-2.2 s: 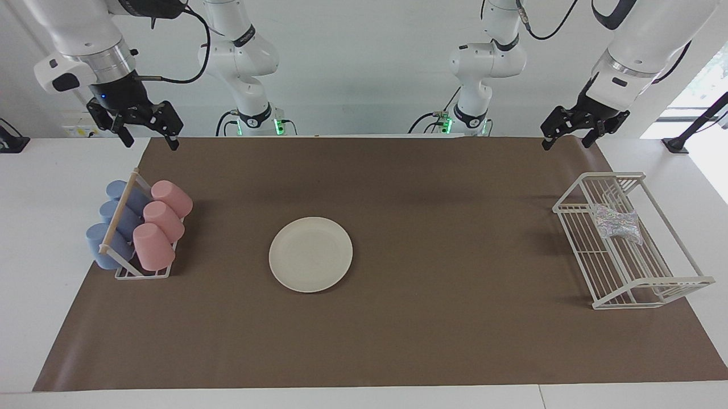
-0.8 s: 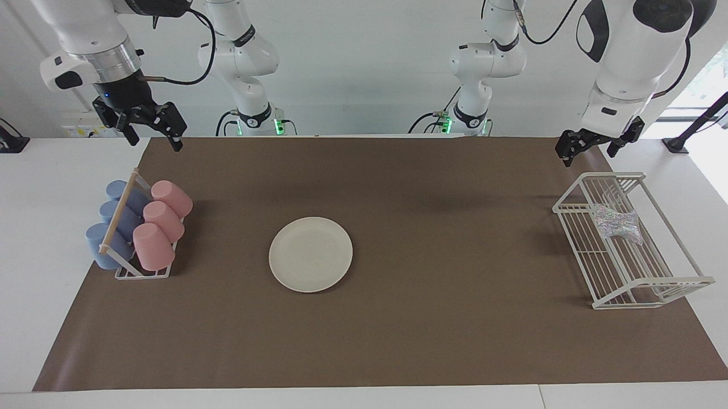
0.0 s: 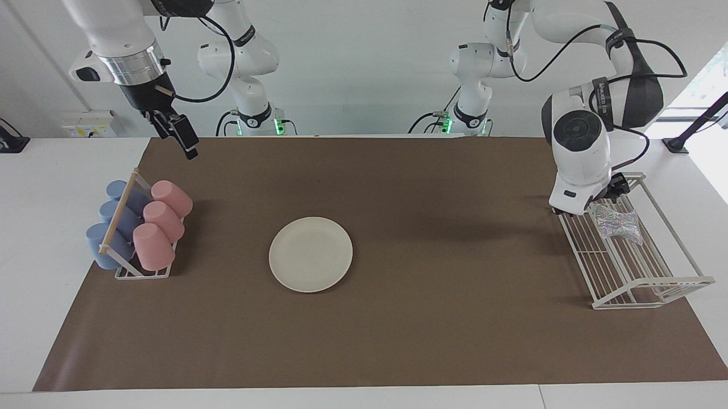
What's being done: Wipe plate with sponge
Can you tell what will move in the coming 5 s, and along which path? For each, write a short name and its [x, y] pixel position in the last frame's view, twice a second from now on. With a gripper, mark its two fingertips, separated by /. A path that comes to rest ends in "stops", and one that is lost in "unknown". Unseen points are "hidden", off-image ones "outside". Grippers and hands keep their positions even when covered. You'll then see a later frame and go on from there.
silver mesh sponge: [617, 224] [617, 224] [619, 224] [621, 222] [610, 213] [545, 200] [496, 190] [461, 182] [405, 170] [387, 167] [381, 165]
robot's left gripper: [578, 219]/[617, 207] [586, 226]/[624, 214] [599, 224]/[615, 219] [611, 222]/[613, 221] [607, 201]/[609, 200] [550, 191]/[551, 190] [501, 178]/[501, 178] [451, 168]/[451, 168] [407, 158]/[407, 159] [394, 158]/[395, 159] [396, 157]/[396, 157]
robot's right gripper: [175, 136]/[193, 159] [186, 133]/[191, 160] [194, 129]/[199, 157] [199, 134]/[194, 162] [240, 152]/[234, 180] [244, 160]/[239, 187] [246, 162]/[242, 190] [273, 154]/[266, 182] [330, 149]/[331, 178] [352, 147]/[353, 175] [372, 151]/[377, 176]

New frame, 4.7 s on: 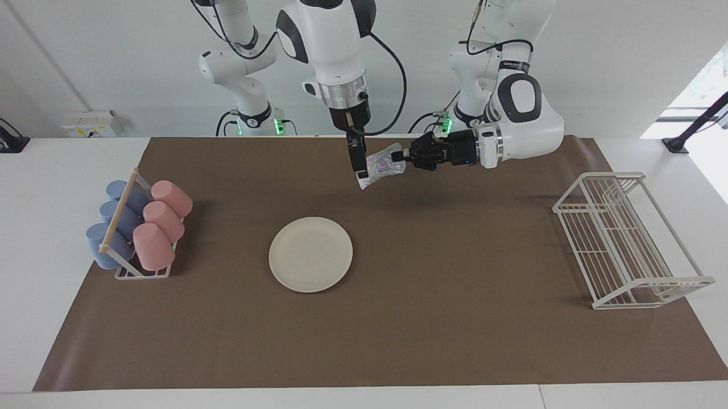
silver mesh sponge: [381, 166] [381, 165] [381, 164] [380, 164] [368, 178] [340, 216] [327, 234] [324, 243] [314, 248] [316, 248] [307, 251]
robot's left gripper: [395, 157]/[395, 158] [396, 156]/[397, 157] [396, 154]/[396, 154] [395, 152]/[395, 153] [396, 147]/[398, 158] [422, 154]/[431, 173] [438, 169]/[456, 184] [451, 176]/[472, 188] [455, 177]/[476, 190] [461, 181]/[483, 191] [462, 186]/[484, 196]
robot's right gripper: [362, 151]/[364, 177] [373, 148]/[379, 173] [373, 153]/[378, 172] [377, 164]/[378, 167] [366, 173]/[367, 175] [335, 221]/[335, 224] [315, 234]/[316, 236] [320, 247]/[321, 249] [295, 255]/[296, 257] [320, 248]/[321, 251] [294, 257]/[295, 259]

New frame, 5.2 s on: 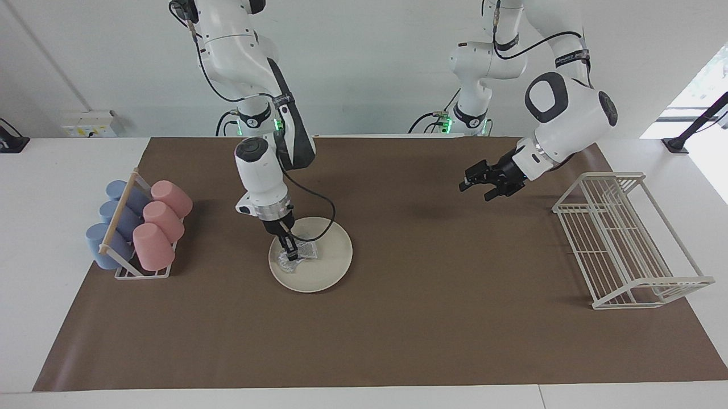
silver mesh sponge: [297, 253] [323, 246] [331, 240] [368, 171] [383, 156] [383, 156] [382, 157] [382, 157] [385, 159] [416, 175] [441, 184]
robot's left gripper: [462, 189]/[485, 198] [462, 190]/[485, 200] [459, 192]/[482, 202] [453, 191]/[473, 199] [446, 171]/[456, 184] [426, 147]/[435, 164] [397, 146]/[406, 159] [398, 153]/[399, 154] [403, 155]/[403, 156] [441, 175]/[442, 175] [480, 181]/[481, 181]
robot's right gripper: [292, 257]/[293, 259] [325, 246]/[326, 248] [328, 233]/[329, 235] [365, 171]/[365, 174] [378, 158]/[378, 161] [377, 158]/[378, 161] [377, 159]/[378, 161] [377, 159]/[378, 162] [373, 152]/[376, 168] [310, 150]/[328, 173] [205, 145]/[239, 156]

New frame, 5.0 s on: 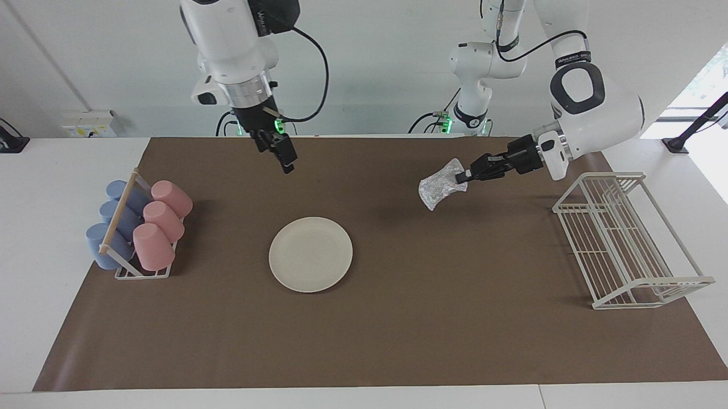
silver mesh sponge: [441, 184] [476, 177] [496, 163] [508, 160] [524, 179] [557, 187] [611, 186] [627, 198] [640, 211] [632, 217] [628, 218]
robot's left gripper: [481, 181]/[481, 181] [497, 173]/[497, 173] [523, 149]/[523, 150] [524, 150]/[525, 151] [534, 173]/[535, 173] [563, 176]/[564, 177] [608, 169]/[610, 168] [644, 178]/[645, 177] [633, 201]/[634, 200] [619, 209]/[621, 208] [616, 211]/[617, 210]
robot's right gripper: [203, 145]/[237, 156] [174, 156]/[217, 156] [166, 155]/[210, 153] [158, 155]/[201, 153] stops

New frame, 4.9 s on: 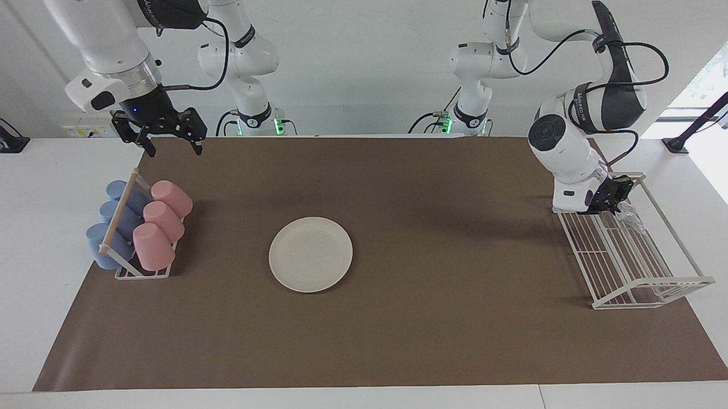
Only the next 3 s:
robot's left gripper: [616, 211]/[617, 210] [601, 218]/[628, 203] [595, 220]/[629, 201] [581, 217]/[617, 199] [564, 166]/[596, 155] [539, 144]/[574, 141] [544, 151]/[582, 148]

